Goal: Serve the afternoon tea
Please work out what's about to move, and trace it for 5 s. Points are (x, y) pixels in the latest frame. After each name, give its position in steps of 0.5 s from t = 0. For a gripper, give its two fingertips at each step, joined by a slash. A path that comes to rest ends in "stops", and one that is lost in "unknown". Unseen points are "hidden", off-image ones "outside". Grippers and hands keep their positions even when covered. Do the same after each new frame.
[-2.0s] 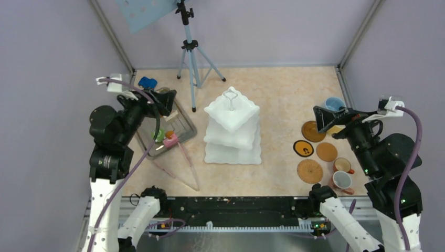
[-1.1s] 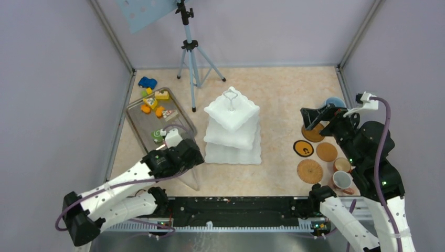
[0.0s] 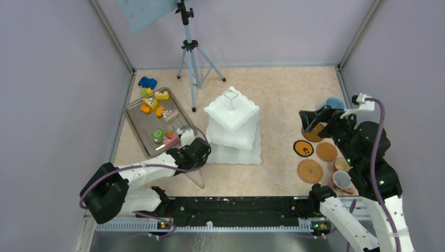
pink-tipped tongs: (190, 165) (195, 164) (194, 164) (192, 164) (191, 163) (189, 161) (185, 155) (181, 150) (173, 131) (165, 115) (165, 116)
robot's left gripper: (198, 160)/(200, 160) (192, 156)/(209, 154) (189, 176)/(207, 170) (184, 181)/(202, 175) (184, 170)/(202, 163) (184, 168)/(199, 161) (187, 171)/(201, 165) (183, 163)/(198, 159) (165, 132)/(180, 129) (161, 116)/(174, 112) (163, 122)/(175, 118)
robot's right gripper: (301, 110)/(323, 112) (300, 112)/(322, 114) (298, 113)/(320, 115) (298, 115)/(320, 117) (295, 118)/(316, 120) (295, 118)/(316, 120) (296, 118)/(317, 119) (296, 118)/(317, 119) (295, 116)/(317, 118) (293, 114)/(314, 116) (288, 112)/(309, 113)

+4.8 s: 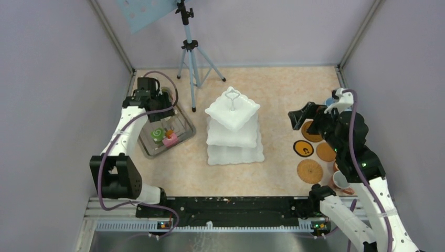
pink-tipped tongs: (164, 115) (166, 118) (168, 121) (170, 122) (171, 122) (170, 122) (175, 123) (195, 131) (198, 134) stops
brown layered cake slice: (170, 115) hidden hidden hidden hidden hidden hidden (205, 119) (208, 120) stops
robot's left gripper: (162, 118)/(174, 114) (159, 124)/(171, 120) (161, 124)/(173, 120) (163, 125)/(176, 121) (163, 126)/(176, 121) (165, 126)/(176, 122) (165, 123)/(176, 121) (188, 133)/(198, 135) (194, 134)/(203, 137) (198, 137)/(206, 141) (196, 138)/(208, 144)

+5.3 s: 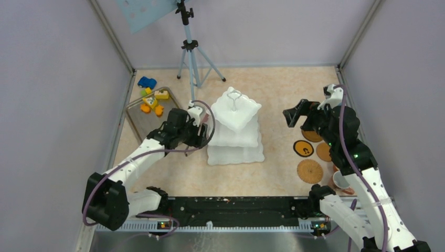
pink-tipped tongs: (198, 136) (191, 134) (171, 140) (172, 143) (173, 145) (176, 146) (185, 148) (199, 159) (213, 164) (211, 163) (195, 156)
pink cake slice: hidden hidden hidden hidden hidden hidden (191, 139) (207, 148) (223, 151) stops
robot's left gripper: (195, 136)/(207, 142) (181, 135)/(194, 137) (163, 147)/(177, 143) (164, 152)/(178, 147) (165, 156)/(179, 150) (167, 153)/(178, 149) (175, 151)/(186, 148) (194, 161)/(204, 162) (208, 165)/(218, 168) (208, 163)/(222, 168) (188, 161)/(203, 164)

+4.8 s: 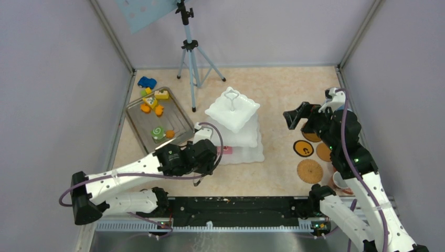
pink-tipped tongs: (207, 162) (170, 144) (159, 133) (161, 139) (161, 140) (160, 126) (188, 134) (202, 139) (203, 141) (186, 133) (161, 119)
green swirl roll cake: (159, 133) hidden hidden hidden hidden (162, 110) (198, 116) (216, 123) (221, 126) stops
robot's left gripper: (198, 163)/(212, 166) (162, 149)/(177, 146) (153, 140)/(167, 134) (155, 146)/(169, 139) (157, 148)/(167, 143) (160, 130)/(170, 127) (188, 134)/(197, 137) (200, 139)/(209, 142) (197, 136)/(210, 141) (175, 137)/(188, 138) (149, 122)/(163, 117)

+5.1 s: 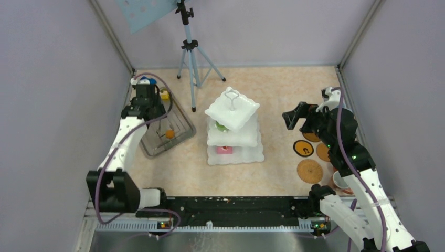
pink-tipped tongs: (156, 116) (154, 115) (155, 117) (156, 118) (155, 115) (152, 112) (150, 108) (147, 107) (150, 109) (166, 115) (178, 122)
yellow cake slice: hidden hidden hidden hidden hidden hidden (150, 90) (146, 87) (151, 90) (172, 94) (189, 100)
robot's left gripper: (146, 119)/(160, 115) (145, 110)/(159, 104) (148, 115)/(161, 110) (148, 113)/(159, 109) (149, 111)/(158, 107) (147, 112)/(156, 109) (147, 110)/(157, 107) (142, 110)/(152, 107) (143, 116)/(153, 113) (162, 118)/(172, 119) (174, 125)/(184, 129)
robot's right gripper: (284, 113)/(304, 114) (284, 112)/(305, 112) (284, 112)/(304, 112) (284, 112)/(304, 113) (284, 113)/(304, 113) (284, 112)/(304, 113) (284, 109)/(305, 109) (283, 108)/(304, 109) (282, 106)/(303, 106) (283, 106)/(304, 106) (288, 104)/(310, 105)

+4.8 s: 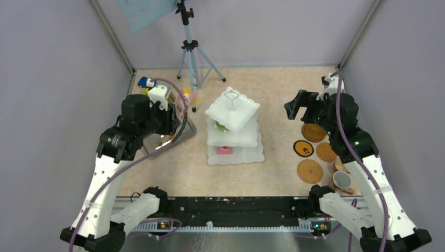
pink-tipped tongs: (177, 118) (181, 130) (186, 142) (198, 148) (211, 151) (219, 149) (223, 149) (219, 149) (209, 146) (189, 137) (170, 121)
yellow cake slice: (186, 95) (195, 109) (204, 123) (218, 131) (233, 137) (241, 137) (244, 138) (241, 138) stops
robot's left gripper: (169, 120)/(179, 122) (175, 132)/(184, 137) (178, 143)/(187, 147) (195, 157)/(201, 161) (206, 154)/(212, 157) (213, 152)/(219, 154) (218, 152)/(223, 155) (215, 149)/(224, 153) (203, 150)/(213, 154) (181, 155)/(192, 157) (156, 124)/(168, 121)

